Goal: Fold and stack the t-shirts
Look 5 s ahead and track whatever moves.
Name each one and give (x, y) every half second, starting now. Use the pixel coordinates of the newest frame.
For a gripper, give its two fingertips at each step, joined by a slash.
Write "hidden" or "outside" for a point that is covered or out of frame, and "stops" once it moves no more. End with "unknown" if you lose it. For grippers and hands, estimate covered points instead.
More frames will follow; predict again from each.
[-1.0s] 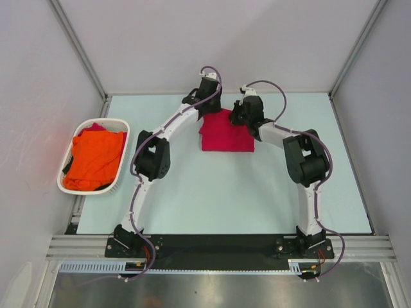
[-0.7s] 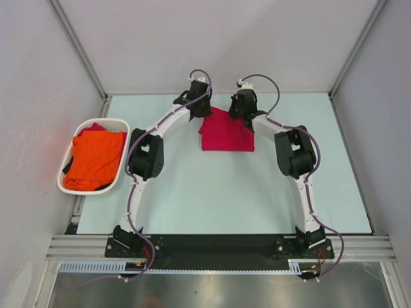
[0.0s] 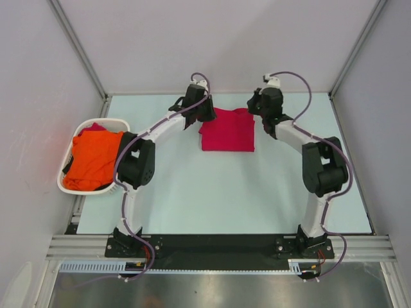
folded crimson t-shirt: (227, 130) (227, 129) (227, 129) (227, 129) (227, 130) (227, 130) (227, 130) (227, 129) (228, 129) (246, 129) (281, 131)
robot's left gripper: (216, 116)/(216, 116) (212, 122)/(212, 122) (211, 114)/(211, 114) (208, 119)/(208, 119) (200, 104)/(204, 103) (175, 119)/(191, 116) (167, 145)/(184, 141) (167, 144)/(184, 141) (166, 140)/(183, 136) stops
robot's right gripper: (249, 102)/(249, 102) (245, 112)/(245, 112) (238, 117)/(238, 117) (241, 120)/(241, 120) (255, 105)/(257, 105) (270, 113)/(287, 121) (257, 128)/(269, 138) (236, 127)/(248, 134) (244, 133)/(244, 133) (262, 131)/(262, 131) (325, 138)/(325, 138)

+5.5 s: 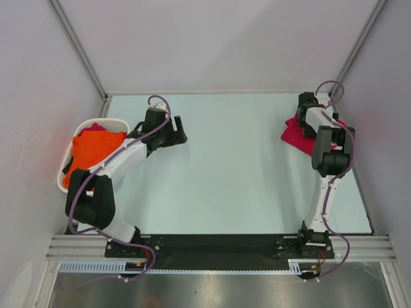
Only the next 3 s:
folded crimson t-shirt: (313, 133) (317, 131) (317, 131) (317, 131) (322, 134) (332, 140) (332, 140)
robot's left gripper: (169, 142)/(186, 138) (170, 146)/(186, 143) (169, 149)/(186, 146) (169, 150)/(185, 146) (171, 151)/(188, 147) (177, 153)/(193, 150) (175, 153)/(192, 150)
robot's right gripper: (318, 137)/(336, 138) (286, 114)/(289, 114) (275, 122)/(275, 122) (284, 127)/(284, 127) (295, 137)/(295, 137) (312, 161)/(312, 161) (294, 133)/(294, 133)

